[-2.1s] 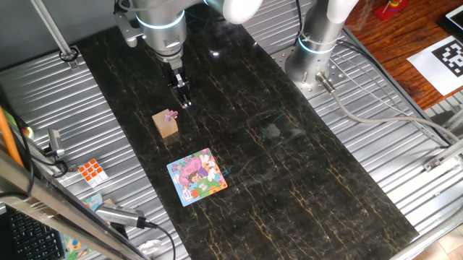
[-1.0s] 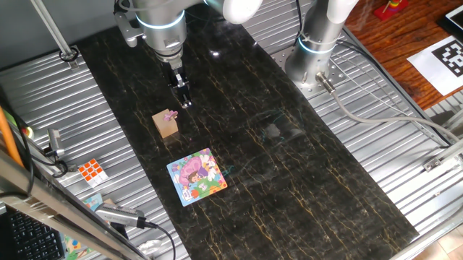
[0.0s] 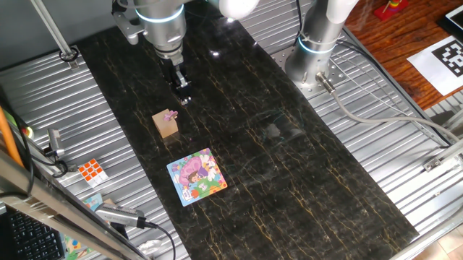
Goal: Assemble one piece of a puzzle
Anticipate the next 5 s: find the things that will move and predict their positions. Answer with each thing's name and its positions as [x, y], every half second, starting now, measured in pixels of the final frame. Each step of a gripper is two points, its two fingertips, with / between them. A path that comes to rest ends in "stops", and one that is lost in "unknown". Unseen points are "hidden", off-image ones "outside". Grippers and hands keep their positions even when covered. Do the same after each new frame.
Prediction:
gripper: [184, 103]/[172, 87] [180, 99]/[177, 95] [178, 97]/[178, 97] [171, 104]/[171, 104] [165, 111]/[165, 111] [165, 114]/[165, 114] [167, 118]/[164, 114] stops

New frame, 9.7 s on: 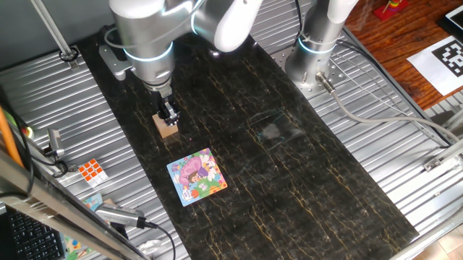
pink puzzle piece: [171, 119] [170, 121] [171, 121] [178, 146] [184, 157] [186, 161] [186, 162] [186, 167] [186, 172] [187, 174] [189, 174]
gripper: [169, 124]/[164, 118] [168, 125]/[164, 119] [170, 126]/[165, 120] [177, 148]/[173, 141] [182, 161]/[178, 155] [184, 164]/[180, 157] [184, 164]/[180, 157] [185, 167]/[181, 160] [185, 174]/[181, 168] [185, 177]/[181, 171] [187, 179]/[183, 172]

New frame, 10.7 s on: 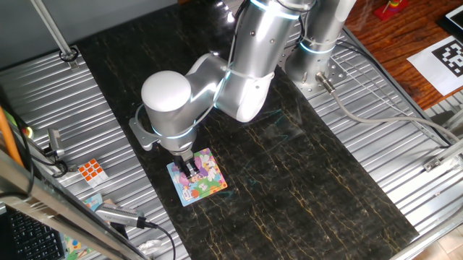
gripper: [190, 179]/[184, 170] [187, 174]/[187, 173] [188, 174]/[188, 174] [187, 174]/[187, 174] [192, 169]/[192, 169] [194, 172]/[194, 172] [195, 172]/[195, 172] [193, 174]/[193, 174] stops

